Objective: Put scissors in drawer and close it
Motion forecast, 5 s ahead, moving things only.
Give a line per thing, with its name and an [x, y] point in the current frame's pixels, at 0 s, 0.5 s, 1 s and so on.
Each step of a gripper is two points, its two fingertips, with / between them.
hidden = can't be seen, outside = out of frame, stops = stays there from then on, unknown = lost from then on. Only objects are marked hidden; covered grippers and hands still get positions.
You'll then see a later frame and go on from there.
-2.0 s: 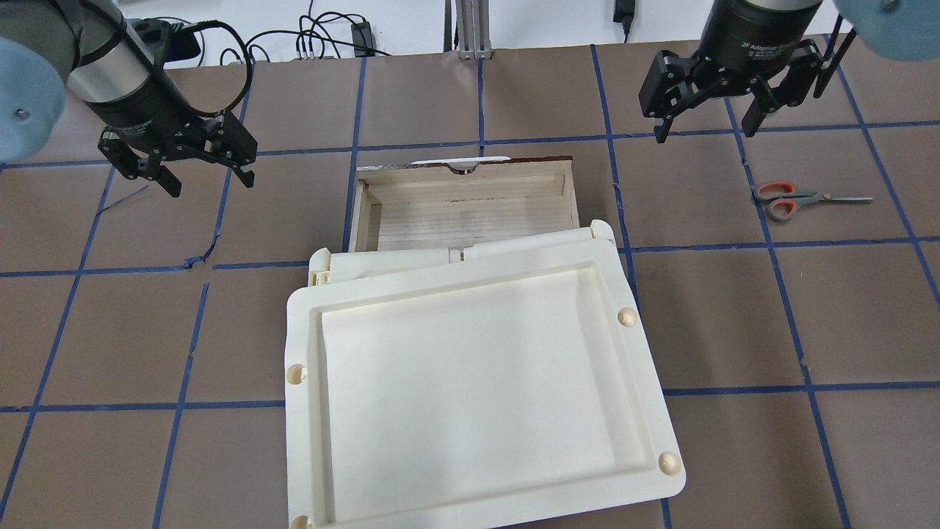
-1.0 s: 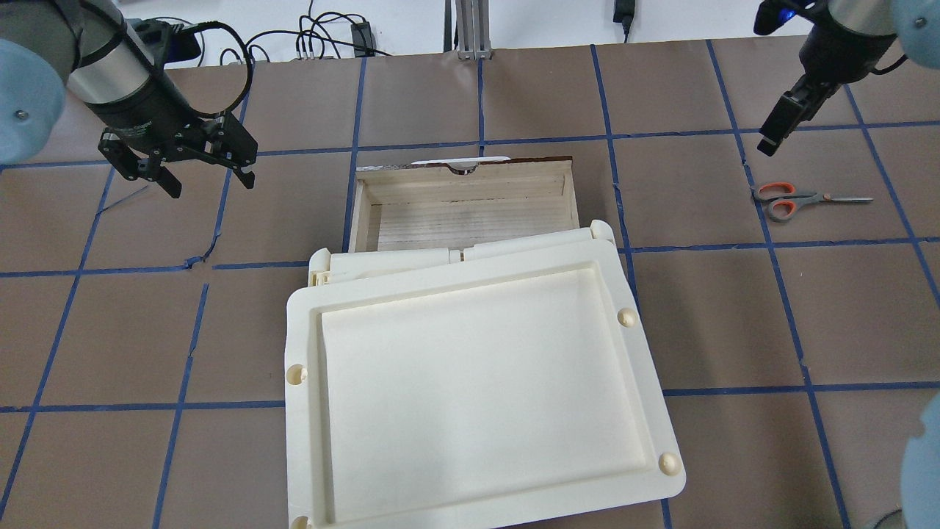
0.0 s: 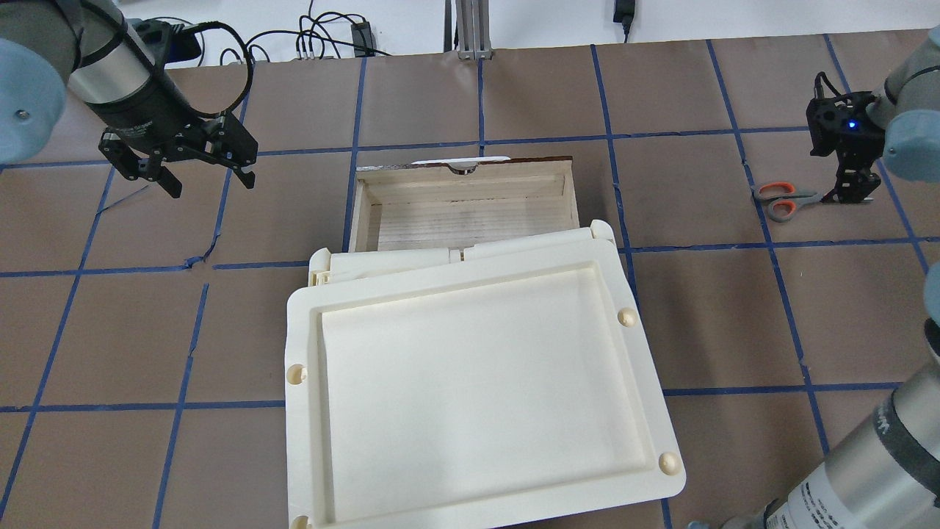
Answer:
orange-handled scissors: [806, 200] [806, 200] [806, 200] [806, 200] [810, 194] [803, 163] [751, 125] [628, 125] [540, 146] [477, 182] [457, 204]
robot's left gripper: [182, 192]/[249, 182] [182, 191]/[249, 181] [194, 194]/[261, 187] [200, 199]/[267, 192] [201, 203]/[268, 196] [201, 204]/[268, 197] [204, 208]/[270, 201] [204, 208]/[270, 201] [187, 203]/[255, 198] [181, 205]/[252, 195] [185, 212]/[256, 203]
robot's right gripper: [827, 197]/[818, 153] [817, 206]/[804, 165] [817, 212]/[803, 173] [818, 212]/[807, 179] [817, 200]/[812, 186] [829, 167]/[825, 152] [769, 123]/[767, 106] [629, 125]/[629, 107] [520, 164]/[523, 145] [475, 198]/[478, 180] [464, 213]/[466, 196]

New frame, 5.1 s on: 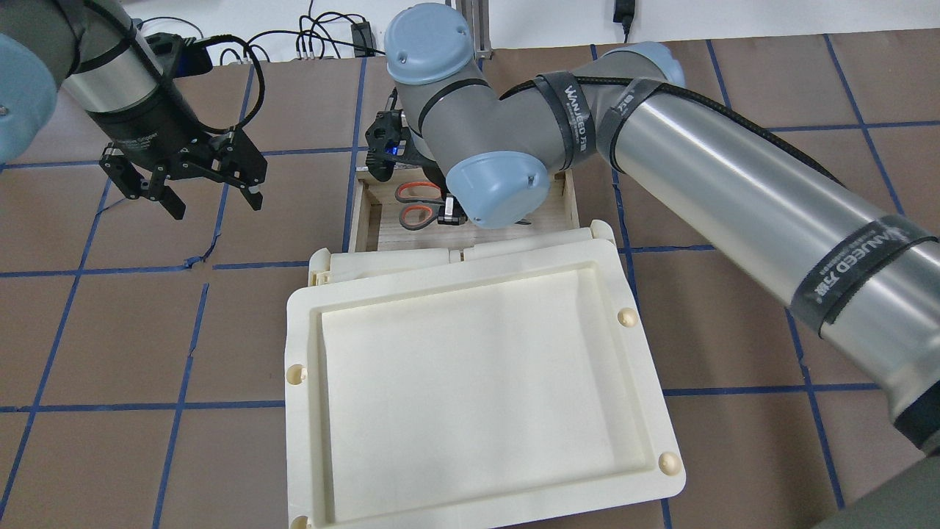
orange-handled scissors: [454, 210] [453, 215] [445, 226] stops
robot's left gripper: [186, 213]/[256, 204] [182, 211]/[252, 201] [177, 211]/[247, 200] [153, 216]/[222, 202] [152, 215]/[221, 203] [154, 187]/[220, 175] [202, 147]/[258, 135] [259, 134]/[305, 118] [305, 143]/[347, 125] [320, 165]/[362, 148] [336, 177]/[378, 159]
robot's right gripper: [462, 217]/[465, 200] [458, 226]/[460, 209] [454, 235]/[456, 218] [452, 237]/[458, 198] [503, 182]/[521, 129] [611, 135]/[655, 90] [661, 124]/[736, 101] [693, 136]/[777, 130] [662, 138]/[746, 130] [669, 156]/[751, 148] [673, 162]/[756, 154]

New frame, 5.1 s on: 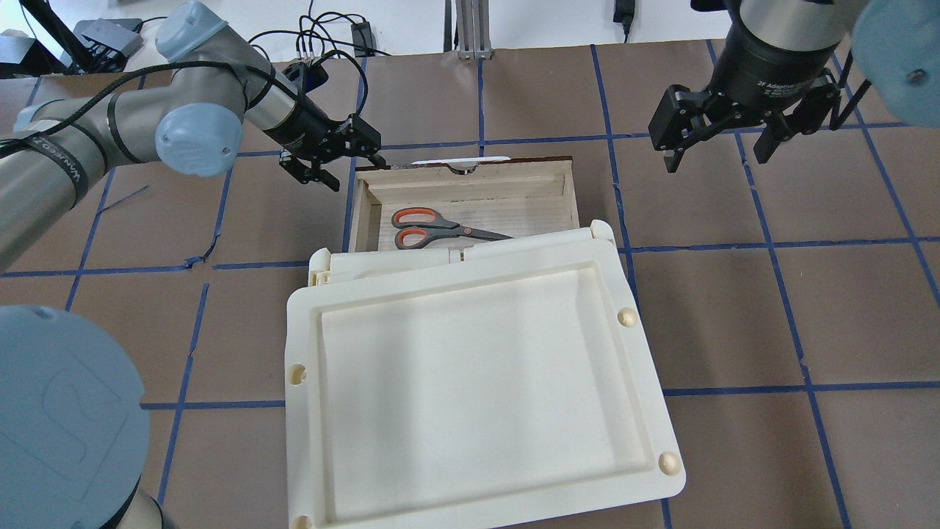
orange-handled scissors: [444, 229] [441, 236] [435, 248] hidden hidden hidden hidden hidden hidden hidden hidden
wooden drawer with white handle: [464, 206] [461, 210] [458, 222] [459, 239] [460, 257] [461, 272] hidden hidden hidden hidden hidden
robot's left gripper: [339, 182]/[381, 163] [339, 202]/[382, 179] [334, 223]/[380, 196] [333, 242]/[380, 213] [328, 267]/[378, 237] [326, 286]/[377, 253] [324, 300]/[377, 267] [330, 305]/[384, 271] stops

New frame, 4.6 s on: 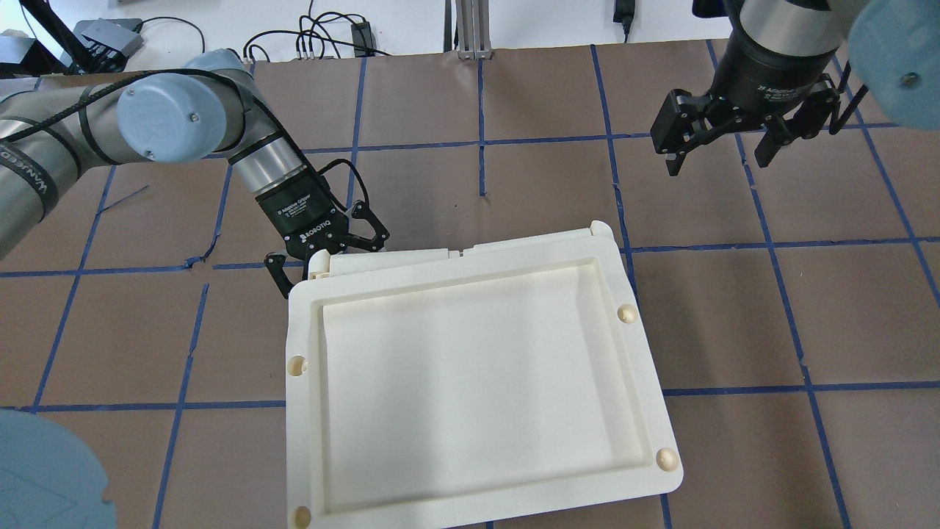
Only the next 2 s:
robot's left gripper: [331, 311]/[386, 276] [332, 297]/[385, 262] [311, 220]/[362, 192] [210, 183]/[273, 171] [199, 195]/[266, 184]

